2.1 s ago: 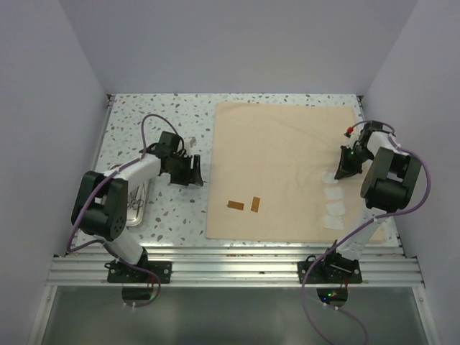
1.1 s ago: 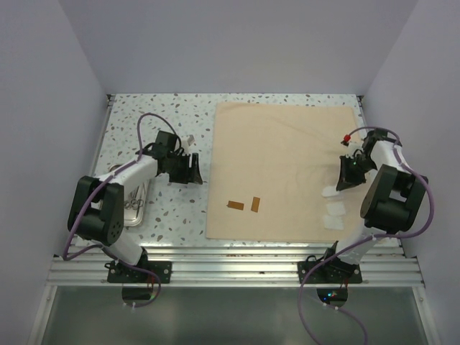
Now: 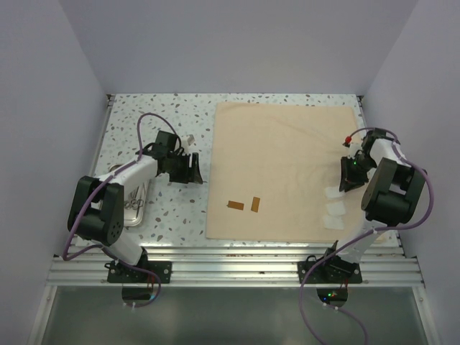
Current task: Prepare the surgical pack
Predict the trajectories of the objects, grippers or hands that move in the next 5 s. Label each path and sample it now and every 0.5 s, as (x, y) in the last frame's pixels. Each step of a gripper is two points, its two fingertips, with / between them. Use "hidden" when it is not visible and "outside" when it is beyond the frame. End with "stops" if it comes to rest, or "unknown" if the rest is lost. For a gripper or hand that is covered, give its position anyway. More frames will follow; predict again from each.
white gauze square: (333, 193) (333, 193) (334, 193) (335, 190) (305, 174) (243, 173) (234, 185) (229, 192) (179, 178) (146, 173) (138, 178)
white gauze square: (333, 193) (333, 193) (334, 193) (335, 191) (305, 175) (243, 174) (234, 185) (229, 192) (179, 178) (146, 173) (138, 178)
robot's left gripper: (189, 181)/(202, 182) (189, 181)/(202, 181) (188, 181)/(202, 181) (188, 181)/(202, 181) (194, 180)/(207, 179) (204, 154)/(215, 159) (215, 168)/(222, 178) (226, 183)/(227, 186) (185, 164)/(185, 164) (134, 165)/(134, 165) (134, 175)/(134, 175)
robot's right gripper: (340, 190)/(345, 190) (337, 191)/(346, 192) (338, 192)/(343, 193) (339, 192)/(339, 192) (323, 170)/(323, 170) (248, 169)/(248, 169) (233, 184)/(233, 184) (232, 184)/(232, 183) (244, 172)/(265, 164) (251, 178)/(273, 172) (251, 178)/(272, 173)

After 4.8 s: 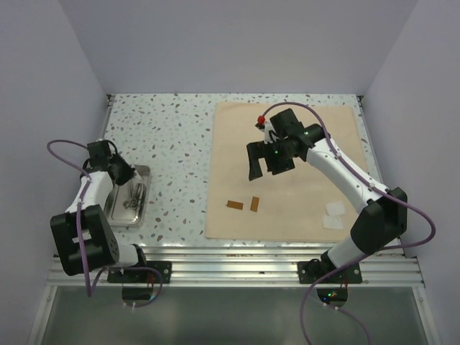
robot's left gripper: (134, 174)/(134, 174) (133, 182)/(142, 175) (140, 174)/(157, 166) (164, 171)/(182, 167) (175, 166)/(192, 163) (178, 166)/(194, 164) (178, 167)/(194, 164) (178, 167)/(194, 164) (176, 168)/(191, 165) (177, 171)/(193, 167) (177, 172)/(193, 169)
robot's right gripper: (250, 178)/(272, 173) (252, 173)/(274, 168) (291, 154)/(313, 156) (333, 188)/(352, 187) (335, 199)/(346, 199) (336, 201)/(346, 201) (338, 202)/(343, 202) (341, 202)/(341, 202) (339, 199)/(339, 199) (333, 203)/(333, 203) (331, 203)/(331, 203)

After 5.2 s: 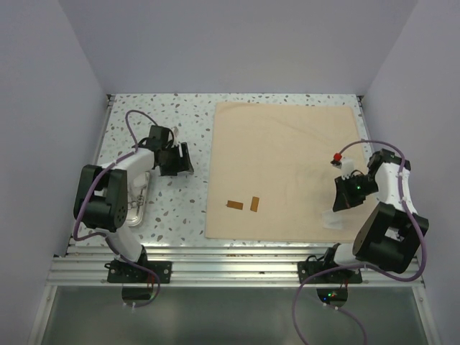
white gauze square: (331, 216) (330, 218) (329, 219) (329, 221) (331, 222) (332, 222) (332, 222) (332, 222) (330, 220) (316, 204) (301, 188)
white gauze square: (333, 222) (333, 222) (333, 222) (333, 222) (333, 222) (333, 222) (333, 222) (333, 222) (330, 221) (316, 205) (301, 189)
robot's left gripper: (177, 173)/(193, 170) (178, 175)/(193, 171) (178, 174)/(193, 171) (179, 173)/(194, 170) (183, 163)/(199, 160) (186, 161)/(202, 159) (187, 161)/(202, 159) (187, 158)/(203, 156) (187, 158)/(203, 156) (187, 158)/(202, 155) (199, 154)/(214, 152)
robot's right gripper: (334, 209)/(334, 209) (334, 214)/(334, 214) (332, 211)/(332, 211) (332, 215)/(332, 215) (338, 215)/(338, 215) (338, 218)/(345, 217) (337, 221)/(347, 219) (332, 223)/(339, 220) (336, 221)/(336, 221) (337, 210)/(337, 210) (326, 195)/(326, 195)

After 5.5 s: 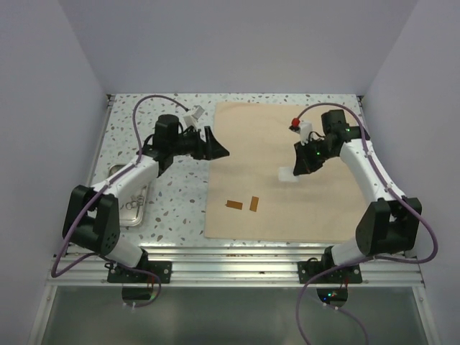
white gauze square: (288, 174) (258, 181) (249, 185) (223, 168) (177, 160) (145, 169) (139, 176) (139, 179) (135, 182) hidden hidden
white gauze square: (288, 175) (258, 182) (249, 185) (223, 168) (177, 160) (145, 169) (139, 176) (139, 179) (135, 182) hidden hidden
robot's left gripper: (217, 152)/(229, 153) (239, 158)/(247, 164) (249, 179)/(255, 186) (237, 179)/(237, 179) (172, 152)/(172, 152) (140, 170)/(140, 170) (137, 174)/(137, 174) (137, 182)/(141, 178) (124, 185)/(136, 175) (148, 178)/(162, 171) (173, 181)/(187, 179)
robot's right gripper: (294, 173)/(294, 173) (263, 179)/(263, 179) (257, 180)/(257, 180) (255, 189)/(261, 178) (246, 179)/(263, 172) (240, 176)/(255, 175) (239, 177)/(254, 176) (240, 178)/(255, 177) (243, 183)/(260, 183) (249, 189)/(259, 191) (249, 197)/(257, 198)

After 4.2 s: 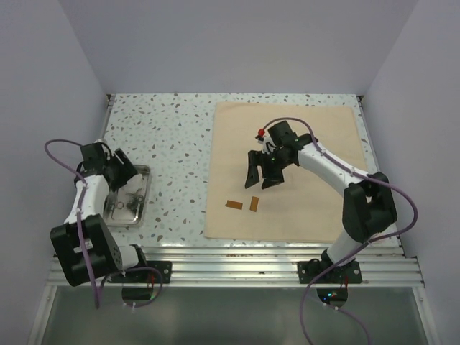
brown adhesive bandage: (234, 205) (234, 205) (234, 205) (234, 205) (233, 208) (232, 209) (230, 208) (229, 207) (215, 189) (210, 176) (211, 170)
robot's left gripper: (127, 182)/(139, 171) (153, 179)/(167, 174) (181, 184)/(195, 182) (181, 184)/(194, 183) (181, 186)/(194, 185) (181, 187)/(194, 186) (182, 188)/(195, 186) (188, 188)/(200, 186) (197, 179)/(208, 174) (198, 170)/(208, 165) (201, 173)/(211, 168)
robot's right gripper: (246, 186)/(261, 187) (251, 194)/(259, 195) (243, 198)/(250, 198) (233, 197)/(241, 196) (230, 208)/(236, 206) (234, 208)/(239, 206) (233, 210)/(234, 210) (232, 206)/(232, 206) (218, 184)/(218, 184) (213, 171)/(213, 171) (215, 165)/(215, 165)

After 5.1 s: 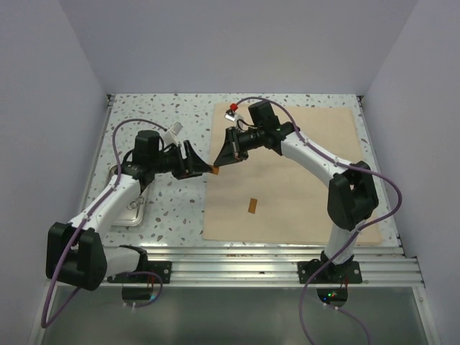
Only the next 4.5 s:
brown adhesive bandage: (211, 170) (214, 171) (213, 171) (211, 172) (208, 172) (154, 169) (127, 191) stops
robot's left gripper: (202, 173)/(211, 169) (204, 176)/(212, 173) (209, 177)/(213, 176) (211, 175)/(212, 175) (206, 174)/(206, 174) (152, 170)/(152, 170) (129, 189)/(129, 189) (115, 185)/(136, 173) (154, 172)/(177, 167) (158, 170)/(181, 166)
robot's right gripper: (215, 165)/(215, 165) (218, 167)/(218, 167) (218, 165)/(218, 165) (218, 169)/(218, 169) (217, 167)/(223, 169) (230, 181)/(246, 182) (237, 193)/(253, 193) (249, 200)/(261, 200) (247, 200)/(263, 202) (251, 203)/(261, 204)

